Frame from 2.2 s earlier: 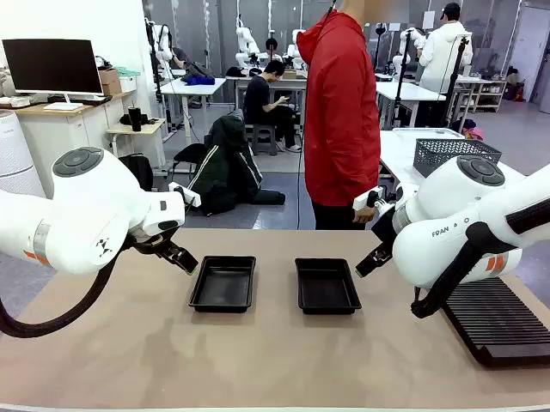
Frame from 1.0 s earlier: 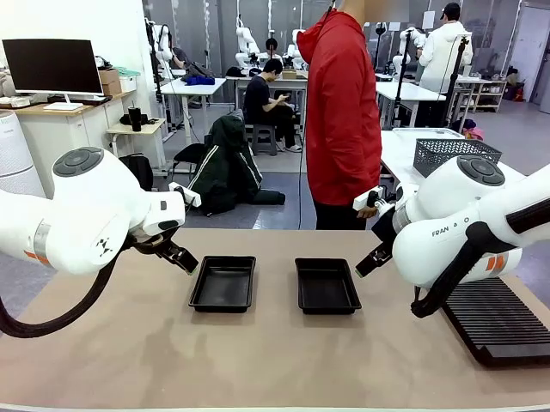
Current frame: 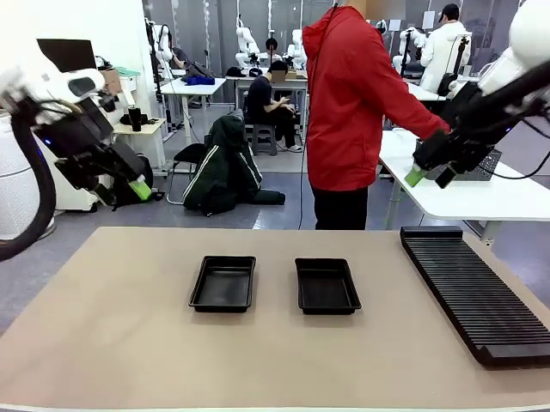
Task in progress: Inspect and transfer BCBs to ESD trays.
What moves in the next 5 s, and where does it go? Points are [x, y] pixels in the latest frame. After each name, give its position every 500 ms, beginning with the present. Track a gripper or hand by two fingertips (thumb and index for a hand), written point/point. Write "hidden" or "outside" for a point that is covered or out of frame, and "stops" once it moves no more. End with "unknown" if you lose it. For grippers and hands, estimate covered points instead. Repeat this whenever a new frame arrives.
green circuit board: hidden hidden hidden hidden [436, 98] [432, 98] [427, 99] [423, 103] [421, 108] [423, 106] [425, 105]
hand on the left: [457, 144]/[460, 153] [455, 154]/[461, 159] [456, 156]/[464, 158] [449, 133]/[456, 136] [440, 104]/[446, 110] [435, 99]/[440, 105] [420, 107]/[422, 113] [411, 111]/[413, 117] [415, 109]/[416, 114] [420, 107]/[423, 112] [426, 106]/[429, 110]
hand on the right: outside outside outside outside [427, 93]/[433, 93] [425, 94]/[431, 94] [422, 96]/[432, 91] [420, 100]/[431, 94] [418, 104]/[428, 100] [418, 103]/[425, 101] [417, 103]/[423, 103]
robot's left gripper: [147, 199]/[114, 203] [115, 177]/[82, 192] [99, 177]/[65, 195] [107, 180]/[74, 198] [107, 178]/[74, 197] [108, 178]/[74, 197] [103, 178]/[67, 197] [91, 153]/[47, 174] [78, 116]/[34, 136] [70, 108]/[32, 128] [67, 107]/[30, 128]
robot's right gripper: [436, 187]/[407, 185] [475, 181]/[446, 167] [521, 165]/[494, 144] [541, 130]/[518, 102] outside/[533, 96] outside/[536, 95] stops

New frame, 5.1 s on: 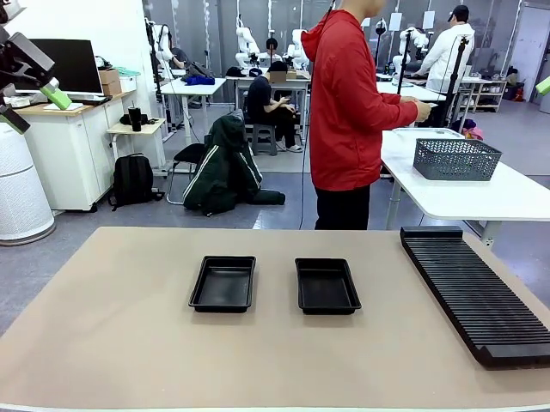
green circuit board: [425, 105] [426, 105] [428, 106] [431, 108] [429, 102] [424, 105] [424, 103] [418, 105] [392, 127] [373, 145] [423, 163]
hand on the left: [427, 106]/[431, 110] [428, 105]/[431, 109] [430, 105]/[435, 110] [434, 106]/[440, 112] [433, 103]/[437, 108] [431, 106]/[433, 107] [429, 104]/[430, 106] [421, 103]/[422, 110] [394, 127]/[394, 135] [362, 151]/[361, 160] [312, 177]/[315, 182]
hand on the right: [417, 103]/[423, 103] [417, 102]/[423, 103] [419, 103]/[426, 103] [422, 104]/[429, 104] [420, 103]/[427, 101] [416, 107]/[422, 104] [415, 106]/[421, 104] [411, 108]/[417, 107] [391, 123]/[396, 125] [377, 135]/[383, 140] [429, 150]/[429, 155]
robot's left gripper: [66, 106]/[28, 128] [57, 108]/[17, 132] [35, 107]/outside [30, 111]/outside [26, 107]/outside [21, 101]/outside [14, 98]/outside [16, 95]/outside [13, 95]/outside stops

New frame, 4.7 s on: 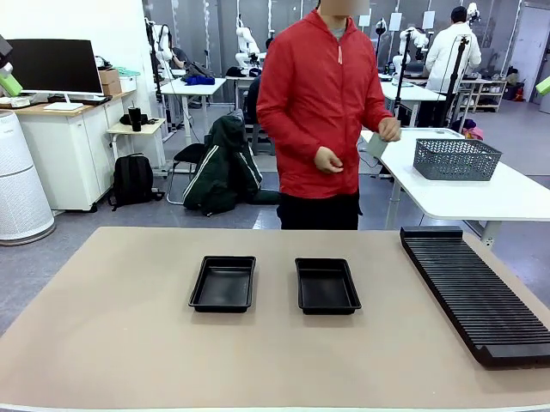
green circuit board: [377, 145] [453, 174] [465, 253] [463, 263] stops
hand on the left: [341, 164]/[341, 170] [293, 185]/[298, 191] [290, 200]/[296, 205] [291, 203]/[295, 208] [285, 207]/[289, 211] [277, 216]/[278, 220] [276, 218]/[276, 223] [329, 204]/[326, 211] [396, 161]/[396, 168] [448, 137]/[450, 143] [451, 154]/[457, 158]
hand on the right: [382, 136]/[388, 141] [460, 160]/[455, 164] [473, 239]/[467, 243] [471, 251]/[469, 255] [458, 234]/[468, 240] [406, 186]/[411, 192] [362, 183]/[363, 189] outside outside outside outside
robot's left gripper: [13, 92]/outside [13, 92]/outside [13, 92]/outside [13, 92]/outside [17, 94]/outside [31, 87]/outside stops
robot's right gripper: outside/[537, 95] outside/[537, 95] outside/[537, 95] outside/[537, 95] outside/[537, 95] outside/[537, 95] outside/[537, 95] outside/[537, 95] outside/[535, 102] outside/[529, 146] [526, 173]/[527, 187]

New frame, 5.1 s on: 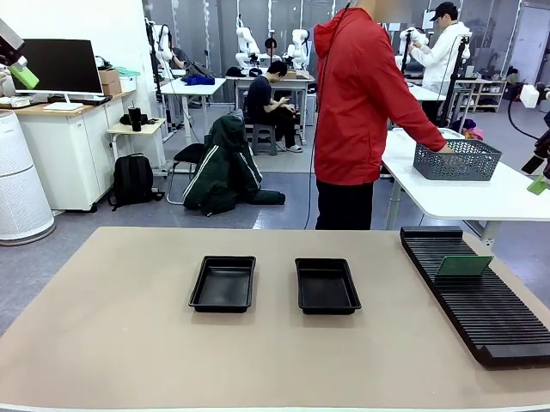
green circuit board: hidden [465, 154] [452, 131] [436, 108] [431, 109] [431, 108] [429, 110] [424, 117] [423, 118] [427, 118] [428, 118]
hand on the left: [452, 157]/[459, 161] [461, 152]/[470, 152] [456, 126]/[463, 128] [441, 103]/[445, 111] [436, 105]/[442, 112] [430, 111]/[434, 117] [418, 118]/[419, 123] [418, 116]/[419, 122] [424, 118]/[426, 123] [431, 116]/[433, 121] [432, 117]/[435, 122]
hand on the right: outside outside outside [420, 96]/[427, 95] [424, 102]/[434, 100] [423, 105]/[438, 99] [420, 109]/[436, 100] [419, 111]/[431, 111] [419, 112]/[426, 115] stops
robot's right gripper: [523, 173]/[528, 191] [505, 180]/[521, 205] [505, 186]/[523, 211] [497, 195]/[515, 220] [480, 215]/[498, 239] [474, 228]/[490, 254] [468, 238]/[484, 265] [466, 250]/[478, 269] [468, 257]/[474, 268] [470, 261]/[471, 262] [470, 261]/[471, 261]

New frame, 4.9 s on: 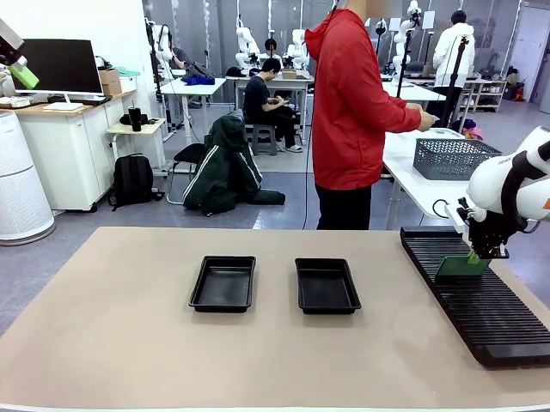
green circuit board: [464, 265] [464, 265] [465, 262] [474, 244] [492, 218] [502, 203] [500, 197] [490, 199] [462, 203] [382, 218] [315, 236]
green circuit board: [428, 118] [428, 118] [434, 117] [438, 114] [439, 111] [441, 102] [442, 97] [442, 97] [439, 96] [412, 95] [406, 121]
hand on the left: [432, 117]/[435, 122] [432, 117]/[435, 122] [439, 114]/[441, 121] [446, 108]/[450, 115] [447, 105]/[451, 113] [444, 102]/[447, 103] [443, 100]/[446, 99] [442, 100]/[445, 98] [439, 100]/[443, 98] [414, 103]/[419, 106] [403, 126]/[407, 130]
hand on the right: [417, 111]/[424, 112] [417, 111]/[424, 112] outside outside outside outside outside outside [407, 103]/[418, 102] [401, 97]/[410, 93] outside
robot's right gripper: [470, 261]/[471, 261] [470, 261]/[471, 261] [471, 258]/[471, 258] [479, 240]/[479, 241] [499, 211]/[500, 211] [513, 190]/[514, 191] [513, 190]/[514, 190] [513, 190]/[514, 190] [472, 196]/[472, 196] [398, 211]/[398, 211] [327, 232]/[327, 232]

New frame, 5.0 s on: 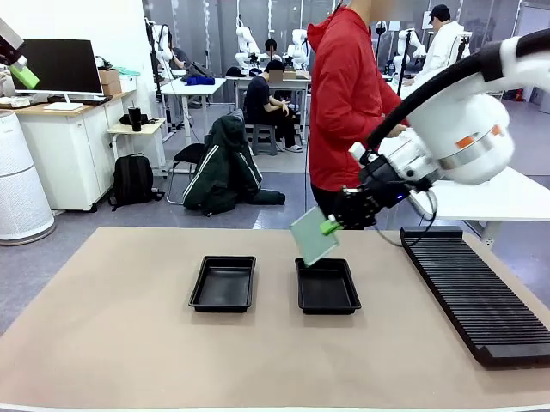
green circuit board: [315, 236] [282, 251] [249, 266] [227, 273] [221, 276] [220, 279] [220, 280] [221, 282] [224, 284] [225, 288] [225, 289]
hand on the left: [403, 126]/[407, 130] outside outside [407, 112]/[412, 117] [408, 114]/[412, 118] outside outside outside outside outside outside
robot's right gripper: [327, 232]/[327, 232] [284, 244]/[283, 244] [257, 264]/[257, 263] [235, 271]/[235, 271] [228, 273]/[227, 273] [228, 277]/[228, 276] [228, 276]/[228, 276] [230, 279]/[226, 275] [237, 282]/[225, 272] [246, 278]/[224, 264] [271, 271]/[238, 258]

